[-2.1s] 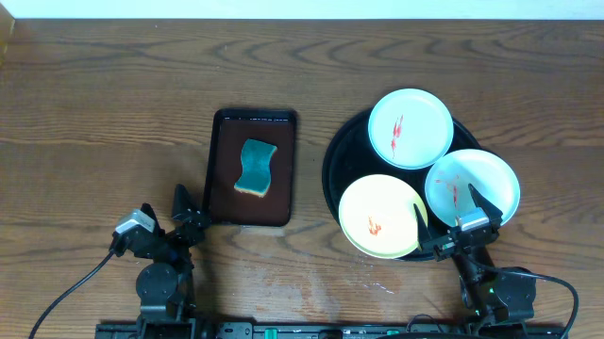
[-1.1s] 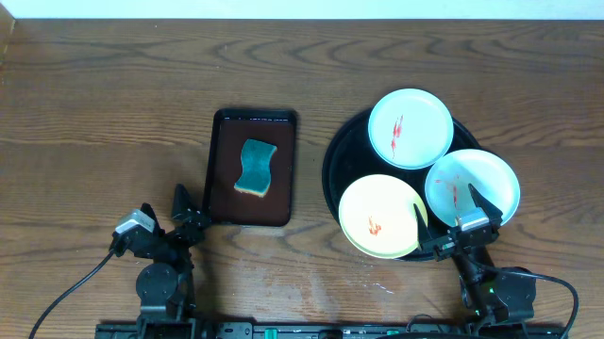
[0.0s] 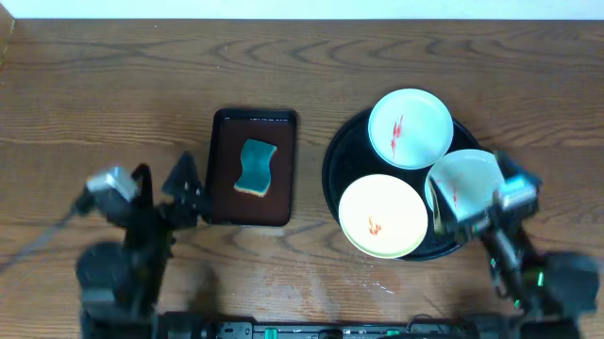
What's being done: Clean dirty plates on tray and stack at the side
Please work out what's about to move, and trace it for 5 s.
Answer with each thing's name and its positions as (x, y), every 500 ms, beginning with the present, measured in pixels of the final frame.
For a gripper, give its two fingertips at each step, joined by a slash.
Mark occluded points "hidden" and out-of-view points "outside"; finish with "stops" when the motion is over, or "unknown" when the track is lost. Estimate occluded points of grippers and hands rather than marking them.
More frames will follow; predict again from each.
green and yellow sponge: (256, 168) (256, 168) (256, 168) (255, 165) (252, 158) (253, 154) (256, 155) (256, 155) (273, 154) (342, 160) (374, 188)
yellow plate: (383, 217) (383, 217) (383, 217) (383, 217) (383, 217) (385, 216) (386, 215) (384, 211) (374, 194) stops
robot's left gripper: (148, 167)/(186, 155) (191, 158)/(227, 140) (244, 169)/(271, 166) (256, 173)/(258, 173) (248, 155)/(250, 155) (253, 157)/(255, 157) (253, 157)/(255, 157) (253, 157)/(255, 157) (264, 147)/(267, 146) (346, 165)/(348, 165) (380, 197)/(382, 197)
robot's right gripper: (430, 179)/(490, 154) (400, 145)/(444, 124) (393, 154)/(430, 141) (406, 160)/(445, 160) (417, 193)/(436, 198) (407, 216)/(419, 219) (420, 197)/(435, 198) (413, 214)/(417, 215) (416, 196)/(416, 196) stops

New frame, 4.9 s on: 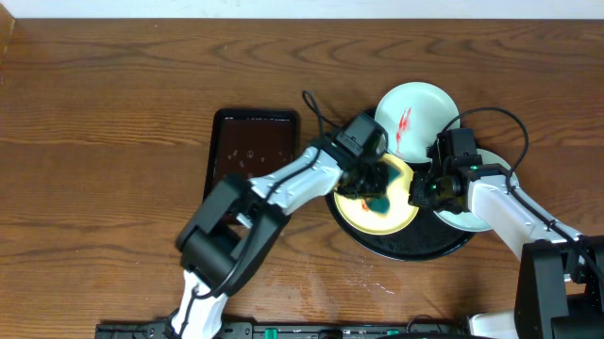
green and yellow sponge: (379, 188) (351, 186) (377, 195) (392, 201) (367, 184) (370, 169) (384, 187) (347, 175) (284, 149) (257, 178) (257, 178)
yellow plate: (377, 193) (374, 191) (379, 191) (381, 190) (376, 186) (375, 184) (377, 187) (375, 186) (384, 179) (404, 157) (383, 169)
pale mint plate: (473, 189) (470, 196) (473, 195) (475, 195) (469, 207) (467, 208) (471, 204) stops
pale mint plate: (417, 122) (422, 124) (425, 123) (428, 122) (437, 128) (439, 129) (435, 126) stops
robot's left gripper: (382, 195)/(385, 195) (339, 187)/(341, 187) (374, 183)/(376, 183) (396, 204)/(398, 205) (335, 175)/(337, 175) (371, 171)/(373, 171) (382, 189)/(385, 189) (338, 177)/(340, 177) (265, 138)/(269, 138) (237, 156)/(259, 152) (218, 134)/(255, 126)
robot's right gripper: (417, 196)/(417, 196) (414, 196)/(414, 196) (418, 195)/(418, 195) (421, 195)/(421, 195) (414, 196)/(414, 196) (415, 195)/(415, 195) (418, 195)/(418, 195) (416, 194)/(416, 194) (425, 179)/(425, 179) (451, 156)/(451, 156) (418, 161)/(418, 161)

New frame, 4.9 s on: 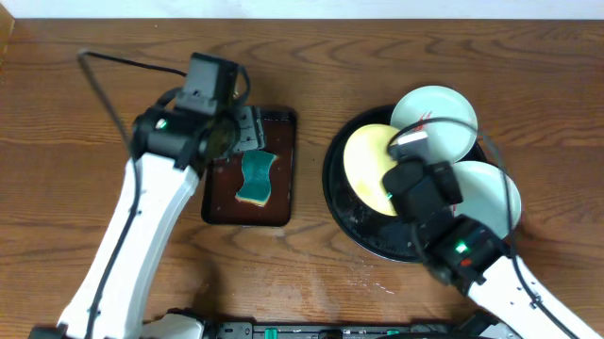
yellow plate: (383, 169) (381, 167) (378, 164) (377, 162) (378, 161) (381, 157) (409, 150) (491, 148) (557, 150) (564, 171) (566, 180)
robot's right gripper: (422, 160)/(422, 160) (413, 157)/(413, 157) (411, 156)/(411, 156) (406, 158)/(406, 158) (407, 158)/(407, 158) (408, 157)/(408, 157) (417, 153)/(417, 153) (468, 143)/(468, 143) outside (598, 192)/outside (518, 183)/(542, 200)

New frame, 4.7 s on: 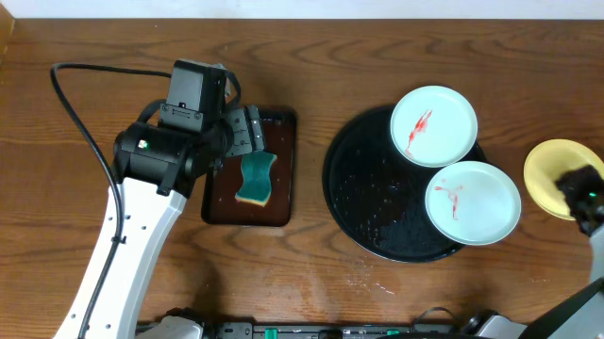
pale mint plate: (473, 202) (473, 200) (463, 196) (430, 194) (393, 198) stops
pale mint plate: (434, 126) (434, 125) (427, 121) (413, 115) stops
robot's left gripper: (213, 134)/(256, 125) (213, 134)/(256, 125) (213, 134)/(256, 125) (213, 134)/(256, 125) (213, 134)/(256, 125) (219, 145)/(260, 137) (255, 190)/(262, 189) (251, 175)/(271, 172) (254, 173)/(261, 172) (240, 174)/(266, 171) (259, 185)/(260, 185)
robot's right gripper: (567, 174)/(581, 199) (513, 191)/(533, 204) (510, 212)/(510, 212) (466, 203)/(466, 203) (431, 198)/(442, 200) (442, 158)/(459, 160) (436, 163)/(452, 165) (436, 164)/(452, 165) (436, 164)/(452, 165) (441, 168)/(459, 170) (439, 175)/(457, 177)

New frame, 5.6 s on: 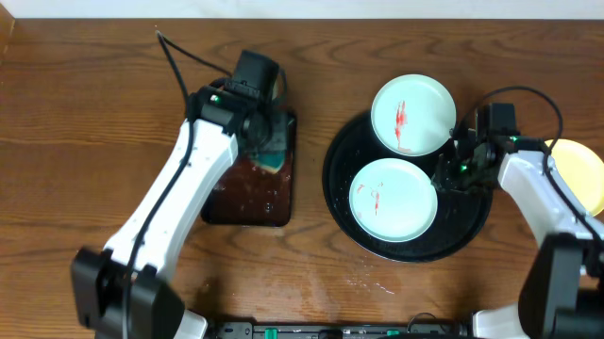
green and yellow sponge: (271, 147) (335, 174) (386, 195) hidden (393, 191) (377, 187) (352, 176) (325, 170) (292, 175) (259, 180) (253, 181)
pale mint plate: (393, 200) (388, 195) (383, 190) (381, 186) (380, 185) (380, 186) (379, 185) (381, 184) (383, 182) (385, 180) (393, 167)
pale mint plate: (413, 115) (417, 115) (421, 116) stops
robot's left gripper: (271, 140)/(273, 139) (358, 163)/(360, 163) (386, 195)/(388, 195) (343, 168)/(345, 169) (379, 175)/(381, 176) (390, 197)/(392, 198) (340, 172)/(342, 172) (302, 153)/(304, 153) (251, 164)/(255, 163) (238, 153)/(265, 147) (225, 147)/(265, 137)
robot's right gripper: (432, 181)/(443, 183) (421, 192)/(421, 192) (422, 192)/(422, 192) (418, 193)/(418, 193) (418, 193)/(418, 193) (418, 193)/(418, 193) (418, 193)/(418, 193) (418, 193)/(418, 193) (418, 192)/(418, 192) (423, 186)/(423, 186) (435, 162)/(435, 162)

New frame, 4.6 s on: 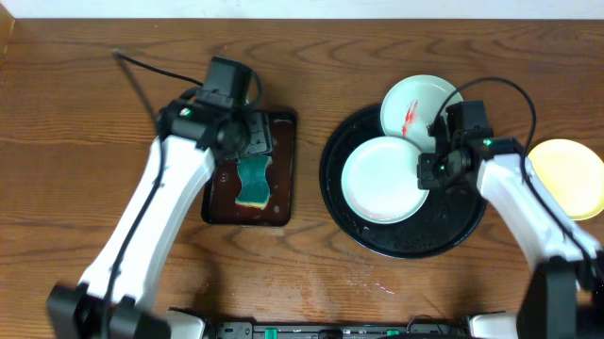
pale mint plate: (385, 180) (395, 164) (389, 162) (383, 160) (379, 162) (379, 163) (379, 163) (379, 162) (380, 160) (402, 151) (423, 144)
robot's right gripper: (426, 177)/(426, 177) (434, 158)/(434, 158) (420, 154)/(420, 154) (416, 154)/(416, 154) (412, 156)/(412, 156) (411, 156)/(411, 156) (411, 156)/(411, 156) (411, 156)/(411, 156) (412, 151)/(412, 151) (421, 149)/(421, 149) (534, 155)/(534, 155)

